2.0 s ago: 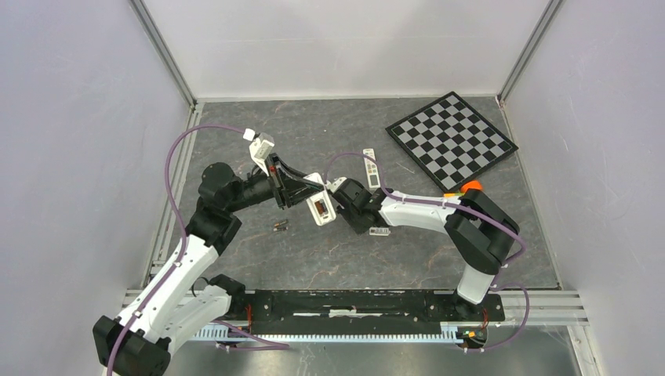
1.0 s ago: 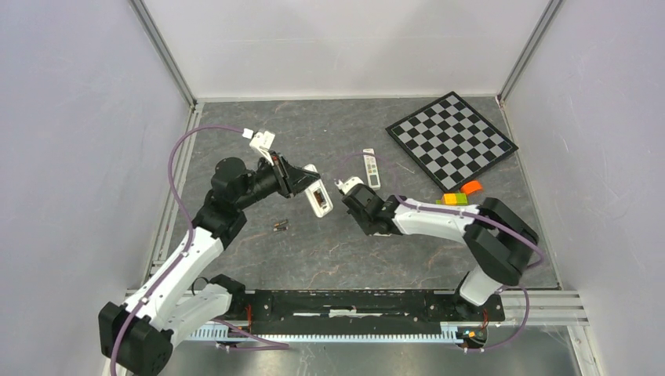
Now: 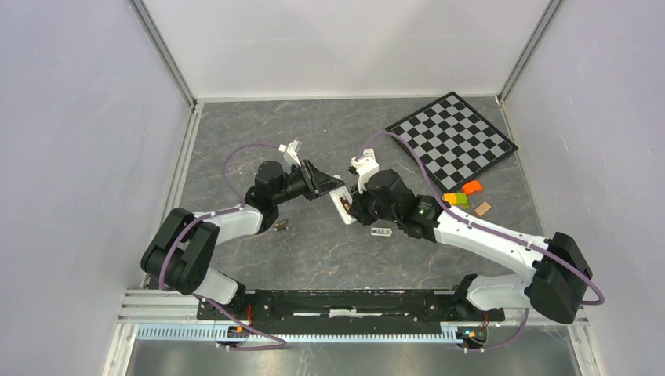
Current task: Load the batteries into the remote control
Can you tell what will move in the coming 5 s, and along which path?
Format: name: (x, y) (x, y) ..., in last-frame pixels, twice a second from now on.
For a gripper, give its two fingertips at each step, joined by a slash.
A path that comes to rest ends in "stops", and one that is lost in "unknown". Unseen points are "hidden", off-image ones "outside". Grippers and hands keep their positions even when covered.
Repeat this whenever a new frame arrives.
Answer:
wide white remote control: (341, 200) (341, 200) (343, 197) (342, 187) (340, 180) stops
black and gold battery: (346, 205) (345, 204) (347, 201) (346, 189) (342, 182) (341, 180) (340, 179) (340, 181) stops
robot's left gripper: (341, 184)/(343, 182) (342, 185)/(344, 183) (343, 181)/(344, 179) (340, 172)/(340, 168) (334, 162)/(332, 158) stops
robot's right gripper: (350, 210)/(351, 210) (347, 207)/(349, 205) (341, 201)/(355, 194) (356, 187)/(379, 182) (346, 183)/(362, 183) (341, 184)/(352, 185) (337, 186)/(351, 186) (337, 192)/(347, 186) (343, 187)/(350, 185) (340, 183)/(344, 183) (339, 183)/(351, 182)

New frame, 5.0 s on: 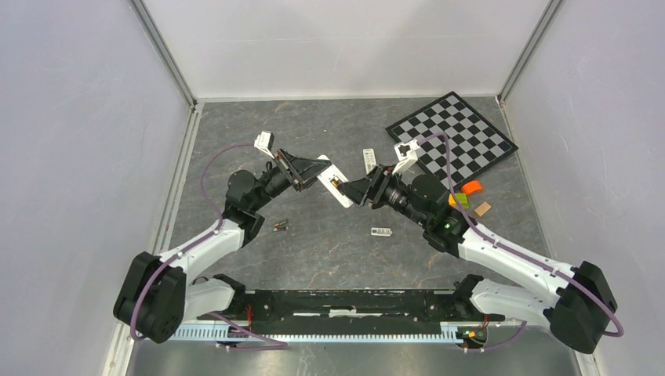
wide white remote control: (336, 182) (337, 195) (336, 194) (334, 192) (328, 198) (329, 212) (333, 212) (334, 211) (334, 211) (338, 215) (334, 221)
black and gold battery: (338, 185) (340, 201) (339, 200) (337, 197) (332, 204) (333, 216) (338, 216) (339, 214) (339, 214) (344, 218) (340, 222)
robot's left gripper: (331, 164)/(331, 162) (335, 176)/(335, 175) (334, 176)/(335, 176) (332, 175)/(333, 174) (324, 181)/(326, 180) (324, 198)/(327, 196) (328, 197)/(331, 195) (329, 196)/(332, 193) (329, 195)/(332, 193) (334, 203)/(338, 200) (317, 212)/(328, 202)
robot's right gripper: (340, 184)/(352, 183) (342, 193)/(354, 186) (340, 193)/(346, 190) (339, 190)/(345, 188) (355, 193)/(373, 184) (374, 221)/(392, 207) (383, 244)/(392, 227) (379, 234)/(383, 227) (379, 236)/(386, 224) (380, 235)/(384, 230) (380, 234)/(383, 230)

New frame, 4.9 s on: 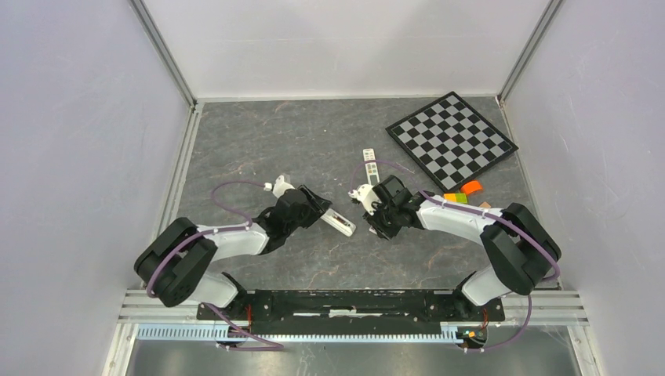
labelled white battery cover: (378, 232) (378, 232) (373, 230) (359, 224) (344, 218) (337, 222) stops
robot's left gripper: (321, 210)/(330, 202) (304, 216)/(321, 200) (295, 211)/(316, 197) (293, 208)/(313, 194) (302, 211)/(316, 201) (304, 216)/(315, 208) stops
robot's right gripper: (380, 234)/(383, 230) (379, 237)/(384, 229) (384, 238)/(387, 233) (381, 237)/(384, 232) (351, 223)/(354, 218) (343, 227)/(345, 223) (341, 231)/(343, 226) (341, 231)/(343, 226) (335, 232)/(343, 217) (336, 229)/(339, 225) (335, 229)/(337, 225)

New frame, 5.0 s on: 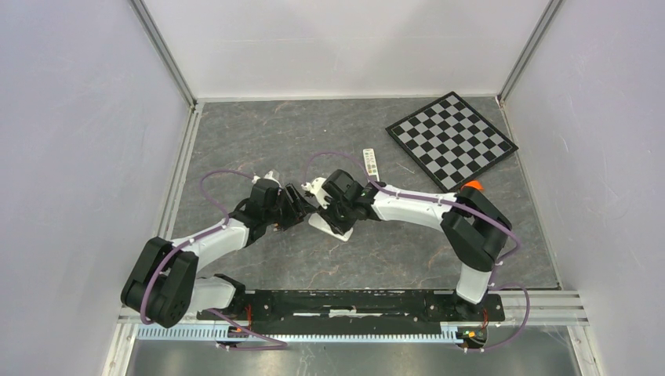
wide white remote control: (330, 225) (330, 225) (330, 223) hidden hidden (416, 212) stops
labelled white battery cover: (335, 226) (335, 226) hidden hidden hidden (417, 218) stops
slim white remote control: (371, 168) (371, 168) (371, 168) (371, 168) (371, 168) (371, 168) (371, 168) (371, 169) (358, 171) (335, 171) (327, 172)
robot's left gripper: (303, 218)/(316, 209) (286, 214)/(303, 202) (273, 218)/(294, 204) (270, 218)/(291, 204) (270, 216)/(291, 202) (270, 216)/(291, 202) (267, 212)/(289, 198) (267, 213)/(288, 199) (276, 207)/(297, 195) (315, 188)/(326, 185) (327, 176)/(327, 175)
robot's right gripper: (335, 230)/(338, 225) (336, 236)/(350, 214) (334, 230)/(341, 219) (366, 221)/(376, 212) (410, 217)/(424, 215) (403, 215)/(427, 213) (367, 186)/(388, 181) (369, 181)/(379, 179) (364, 189)/(372, 184) (340, 193)/(344, 189) (331, 195)/(332, 192)

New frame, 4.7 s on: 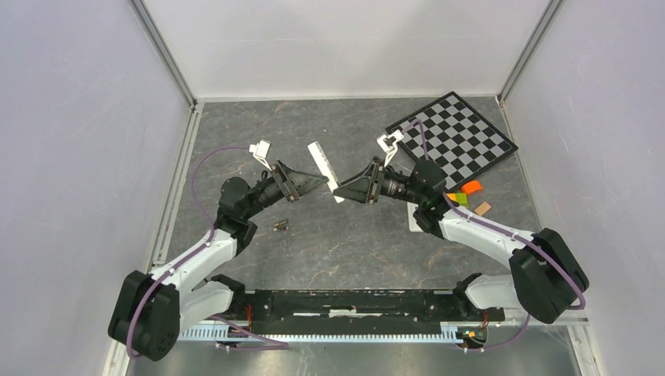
slim white remote control: (326, 171) (327, 172) (327, 173) (331, 183) (338, 195) (342, 201) (348, 191) (355, 180) (362, 168) (358, 168) (351, 165)
plain white battery cover: hidden hidden hidden hidden hidden hidden hidden (369, 175) (380, 166) (376, 166) (370, 163)
robot's left gripper: (324, 180)/(327, 178) (329, 176)/(329, 176) (329, 177)/(332, 176) (336, 193)/(344, 197) (336, 197)/(345, 203) (336, 202)/(345, 209) (330, 196)/(344, 210) (326, 180)/(351, 190) (353, 172)/(361, 175) (358, 171)/(359, 172) (352, 168)/(353, 168)
robot's right gripper: (334, 191)/(336, 188) (332, 195)/(332, 193) (333, 203)/(341, 195) (348, 177)/(367, 168) (345, 182)/(363, 175) (342, 185)/(353, 181) (340, 186)/(344, 185) (372, 160)/(375, 159) (385, 154)/(386, 153) (379, 156)/(379, 155) (373, 156)/(374, 155)

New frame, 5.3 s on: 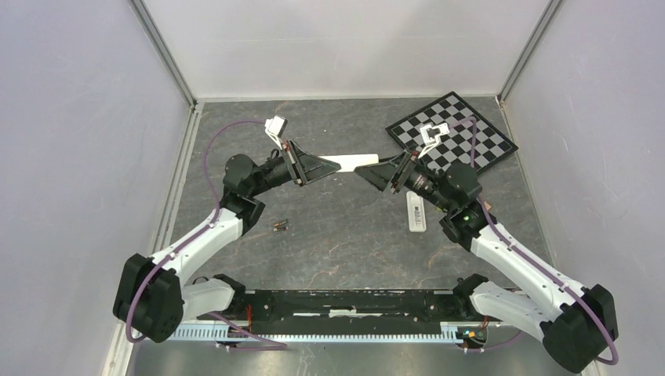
slim white remote control: (347, 163) (340, 180) (342, 184) (342, 185) (340, 183) (338, 182) (336, 181) (333, 182) (327, 187) (312, 188) (307, 189)
plain white battery cover: (367, 162) (358, 183) (359, 187) (359, 188) (361, 186) (362, 185) (362, 184) (360, 185) (357, 192) (361, 197) (360, 221)
robot's left gripper: (341, 166)/(341, 166) (337, 181)/(337, 181) (337, 185)/(337, 185) (336, 185)/(336, 184) (335, 184)/(335, 183) (333, 181)/(333, 180) (330, 182)/(331, 181) (328, 182)/(330, 182) (322, 187)/(325, 186) (312, 189)/(315, 189) (307, 191)/(311, 191)
robot's right gripper: (356, 168)/(365, 163) (349, 182)/(355, 175) (347, 181)/(350, 178) (349, 183)/(351, 180) (351, 182)/(352, 178) (353, 177)/(358, 173) (352, 184)/(359, 182) (354, 187)/(358, 187) (357, 189)/(357, 189) (361, 196)/(361, 196) (364, 216)/(371, 216)

